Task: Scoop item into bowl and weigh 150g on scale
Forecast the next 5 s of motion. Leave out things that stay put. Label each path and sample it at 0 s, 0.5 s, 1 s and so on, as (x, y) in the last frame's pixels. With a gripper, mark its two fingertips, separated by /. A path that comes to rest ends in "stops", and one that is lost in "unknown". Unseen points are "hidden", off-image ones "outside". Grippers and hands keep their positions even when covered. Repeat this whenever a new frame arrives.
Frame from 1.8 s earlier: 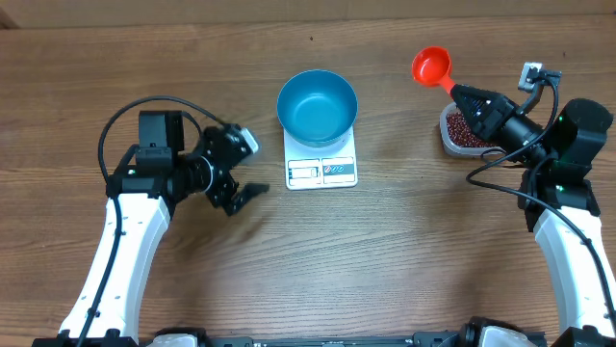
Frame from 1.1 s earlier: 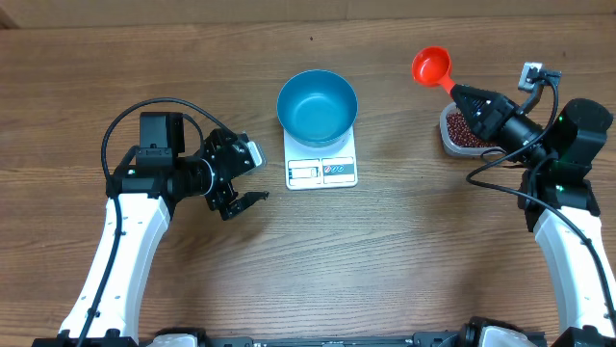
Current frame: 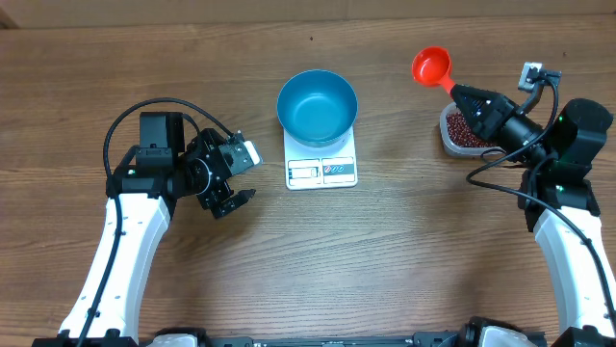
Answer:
robot's left gripper: (230, 149)/(251, 192) (248, 140)/(267, 186) (262, 118)/(288, 160) (278, 145)/(309, 180) (263, 141)/(302, 171) (248, 149)/(290, 178) (251, 153)/(291, 180) (253, 158)/(293, 183) stops

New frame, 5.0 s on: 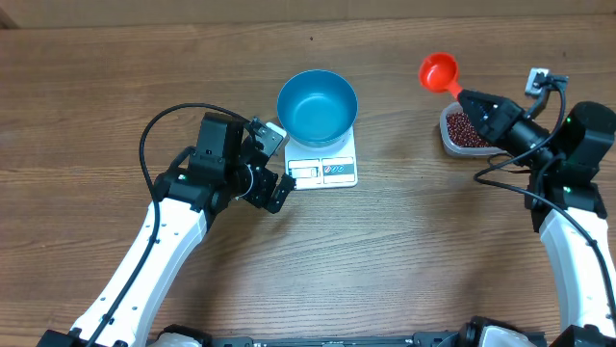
red measuring scoop: (442, 76) (445, 93) (495, 89) (532, 90) (536, 96) (519, 99) (508, 109) (502, 119) (493, 125) (481, 130) (477, 133)
robot's right gripper: (464, 95)/(464, 95) (464, 110)/(464, 110) (514, 89)/(515, 89) (545, 93)/(545, 93) (564, 86)/(564, 86) (528, 101)/(528, 101) (516, 114)/(516, 114) (511, 122)/(511, 122) (500, 127)/(500, 127) (475, 134)/(475, 134) (483, 136)/(483, 136)

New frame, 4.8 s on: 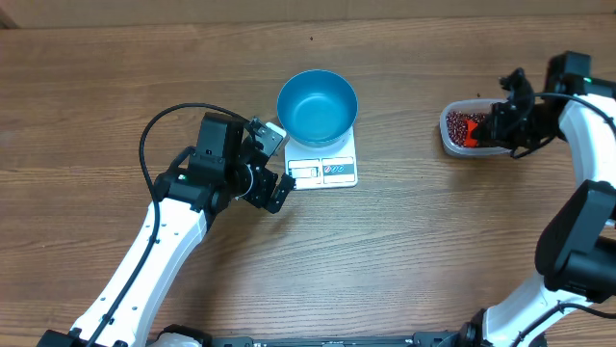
red measuring scoop: (474, 133) (481, 133) (488, 132) (490, 122) (488, 110) (448, 99) (390, 90) (334, 92) (332, 91) (330, 90) (327, 90)
robot's right gripper: (475, 137)/(475, 137) (491, 138)/(491, 138) (507, 135)/(507, 135) (512, 128)/(512, 128) (511, 119)/(511, 119) (465, 110)/(465, 110) (414, 94)/(414, 94) (359, 95)/(359, 95) (342, 93)/(342, 93) (340, 93)/(340, 93) (336, 98)/(336, 98)

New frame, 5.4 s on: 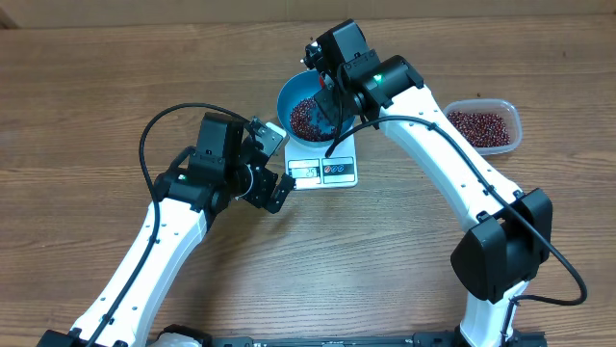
red measuring scoop: (325, 88) (325, 85) (327, 85) (337, 75) (404, 64) (486, 87) (500, 117) (488, 126) (474, 129) (475, 129) (485, 124)
robot's right gripper: (337, 97)/(337, 97) (338, 95)/(338, 95) (337, 97)/(337, 97) (339, 94)/(339, 94) (413, 53)/(413, 53) (510, 91)/(510, 91) (506, 115)/(506, 115) (491, 121)/(491, 121) (467, 128)/(467, 128) (485, 128)/(485, 128) (510, 125)/(510, 125)

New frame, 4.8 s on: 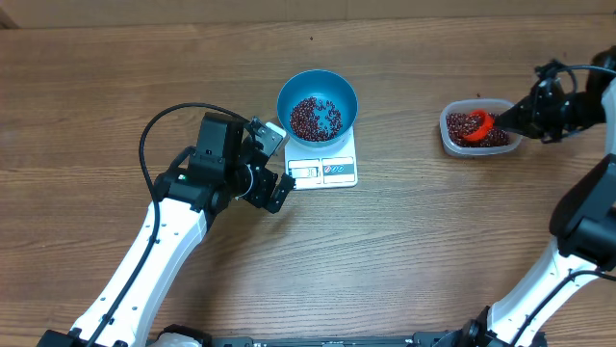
red measuring scoop: (479, 125) (492, 121) (495, 107) (467, 95) (422, 88) (357, 92) (331, 89) (323, 93) (335, 88) (338, 82) (335, 76)
robot's right gripper: (497, 124)/(497, 124) (518, 128)/(518, 128) (520, 113)/(520, 113) (513, 99)/(513, 99) (447, 94)/(447, 94) (380, 95)/(380, 95) (346, 97)/(346, 97) (337, 94)/(337, 94) (347, 89)/(347, 89) stops

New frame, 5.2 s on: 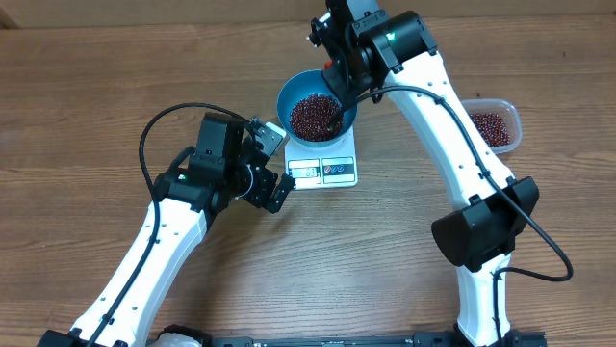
red measuring scoop: (334, 74) (327, 77) (325, 74) (440, 53) (501, 92) (487, 120) (479, 129) (472, 130) (469, 129) (469, 125) (477, 120)
robot's right gripper: (345, 83)/(345, 83) (338, 85)/(338, 85) (339, 83)/(339, 83) (457, 59)/(457, 59) (511, 92)/(511, 92) (493, 117)/(493, 117) (483, 125)/(483, 125) (473, 126)/(473, 126) (472, 126)/(472, 126) (474, 120)/(474, 120) (496, 120)/(497, 120)

